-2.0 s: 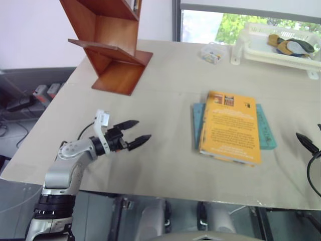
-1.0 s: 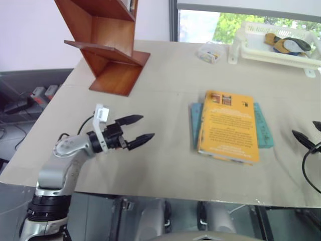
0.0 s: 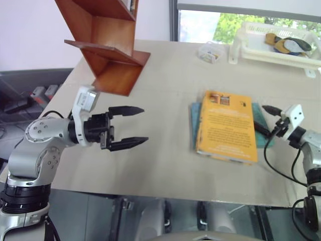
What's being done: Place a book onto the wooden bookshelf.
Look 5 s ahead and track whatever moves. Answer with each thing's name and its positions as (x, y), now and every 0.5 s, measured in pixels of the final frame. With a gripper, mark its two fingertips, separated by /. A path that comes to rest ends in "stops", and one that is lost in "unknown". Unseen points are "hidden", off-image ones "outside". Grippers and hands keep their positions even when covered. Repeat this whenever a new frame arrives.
yellow book: (227, 127) (212, 127) (209, 127) (211, 127) (211, 127) (214, 127) (220, 128) (224, 129) (225, 129) (227, 127) (223, 101)
teal book: (233, 126) (233, 126) (233, 126) (233, 126) (234, 126) (236, 127) (239, 128) (243, 130) (245, 131) (247, 131) (234, 115)
left gripper: (144, 110)/(149, 139) (143, 114)/(148, 141) (143, 114)/(148, 142) (144, 113)/(152, 134) (164, 110)/(169, 118) (187, 109)/(186, 120) (194, 117)/(193, 128) (204, 123)/(202, 133) (207, 132)/(204, 143) (210, 131)/(207, 138) (203, 108)/(200, 115)
right gripper: (262, 106)/(248, 119) (244, 104)/(231, 118) (240, 103)/(227, 117) (272, 108)/(257, 125) (301, 132)/(291, 150) (299, 149)/(291, 170) (301, 146)/(290, 167) (301, 147)/(289, 169) (302, 144)/(289, 166) (304, 144)/(290, 166) (306, 140)/(292, 161)

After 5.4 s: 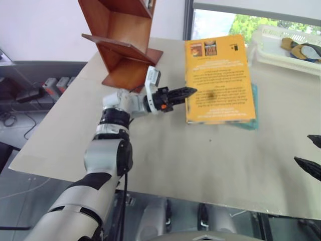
yellow book: (219, 80) (218, 90) (216, 105) (215, 111) (210, 106) (222, 56) (201, 38) (163, 27) (117, 35) (107, 37) (107, 38)
teal book: (224, 103) (225, 104) (230, 109) (231, 110) (231, 110) (231, 110) (231, 110) (229, 110) (228, 109) (221, 107) (222, 108)
left gripper: (197, 90)/(195, 96) (199, 97)/(196, 105) (202, 107)/(199, 118) (201, 114)/(199, 122) (196, 113)/(194, 118) (202, 80)/(199, 83) (172, 42)/(170, 49) (133, 17)/(131, 24) (94, 28)/(93, 36) (90, 29)/(89, 39) (83, 23)/(85, 45)
right gripper: (307, 136)/(294, 158) (304, 135)/(292, 156) (302, 135)/(290, 156) (301, 135)/(290, 156) (300, 131)/(290, 154) (299, 118)/(294, 140) (300, 95)/(299, 113) (291, 90)/(291, 106) (288, 92)/(288, 108) (294, 94)/(291, 110) (294, 95)/(291, 111)

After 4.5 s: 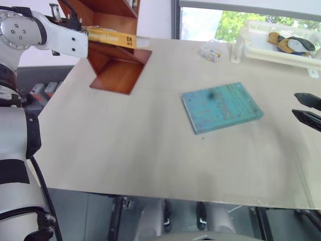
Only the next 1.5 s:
left gripper: (90, 29)/(89, 39) (83, 23)/(85, 45) (99, 76)/(107, 93) (114, 116)/(126, 125)
right gripper: (294, 94)/(291, 110) (294, 95)/(291, 111) (293, 106)/(288, 123) (292, 116)/(285, 132)

